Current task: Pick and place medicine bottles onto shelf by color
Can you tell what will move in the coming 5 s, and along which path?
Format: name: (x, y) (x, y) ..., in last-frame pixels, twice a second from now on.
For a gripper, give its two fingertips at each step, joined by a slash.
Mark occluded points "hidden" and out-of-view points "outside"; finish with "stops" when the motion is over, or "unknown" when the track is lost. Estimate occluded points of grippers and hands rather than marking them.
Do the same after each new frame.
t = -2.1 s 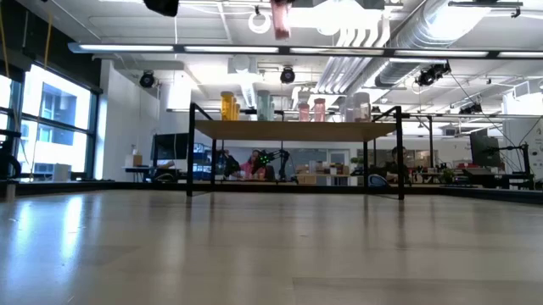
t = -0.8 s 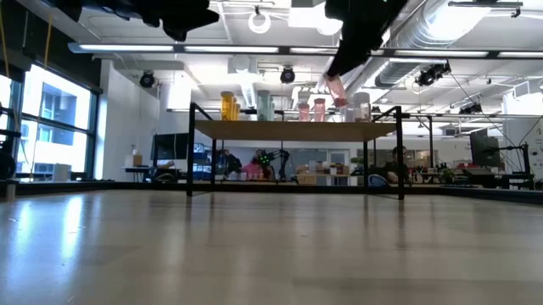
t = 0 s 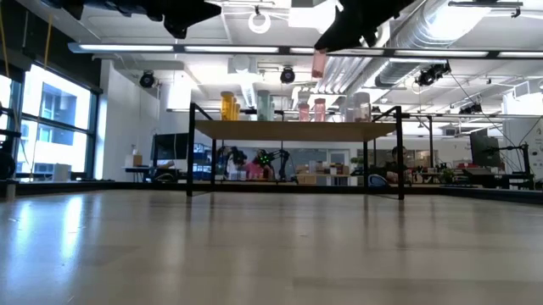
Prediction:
pink medicine bottle: (319, 63) (326, 79) (332, 99) (329, 106) (326, 110) (323, 111) (323, 108) (318, 108) (315, 107) (312, 107) (311, 107)
pink medicine bottle: (320, 112) (320, 112) (320, 112) (317, 112) (313, 112) (311, 112) stops
robot's left gripper: (221, 9)/outside (219, 27)/(214, 17) (219, 41)/(217, 34) (218, 46)/(217, 40) (217, 50)/(216, 44) (217, 51)/(216, 45) stops
robot's right gripper: (315, 47)/(319, 50) (321, 66)/(326, 69) (327, 86)/(333, 87) (327, 97)/(332, 98) (322, 102)/(328, 103) (320, 102)/(326, 103) (319, 96)/(325, 97) (314, 95)/(320, 96) (320, 76)/(325, 78) (311, 92)/(316, 96) (309, 95)/(313, 96)

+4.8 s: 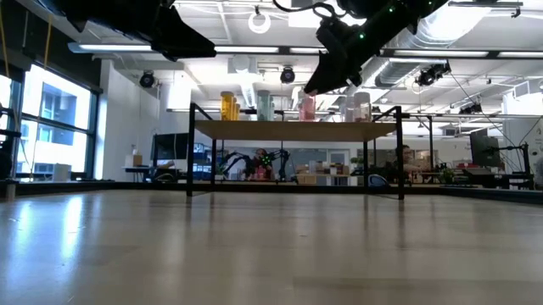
robot's left gripper: (216, 54)/(214, 49) (216, 54)/(214, 49) (216, 54)/(214, 49) (215, 56)/(213, 51) (215, 56)/(213, 51) (215, 56)/(213, 51) (215, 56)/(213, 51) (208, 48)/(207, 43) (160, 28)/(157, 19) (163, 70)/(159, 61) (159, 98)/(154, 88)
robot's right gripper: (305, 92)/(309, 95) (310, 96)/(314, 98) (310, 97)/(316, 99) (314, 78)/(320, 81) (347, 68)/(355, 71) (356, 91)/(365, 93) (353, 89)/(361, 92) (354, 77)/(362, 80) (366, 61)/(371, 66) (368, 75)/(371, 82) (393, 71)/(394, 79)

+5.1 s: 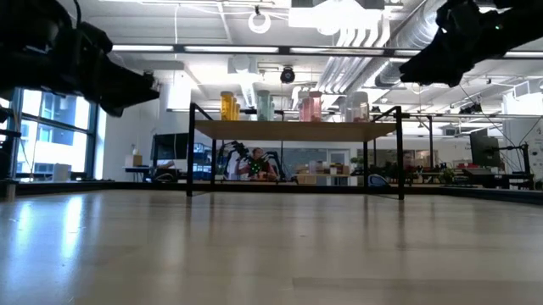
robot's left gripper: (159, 96)/(153, 86) (159, 76)/(151, 64) stops
robot's right gripper: (398, 72)/(399, 80) (411, 89)/(409, 99) (416, 105)/(412, 115) (417, 110)/(413, 119) stops

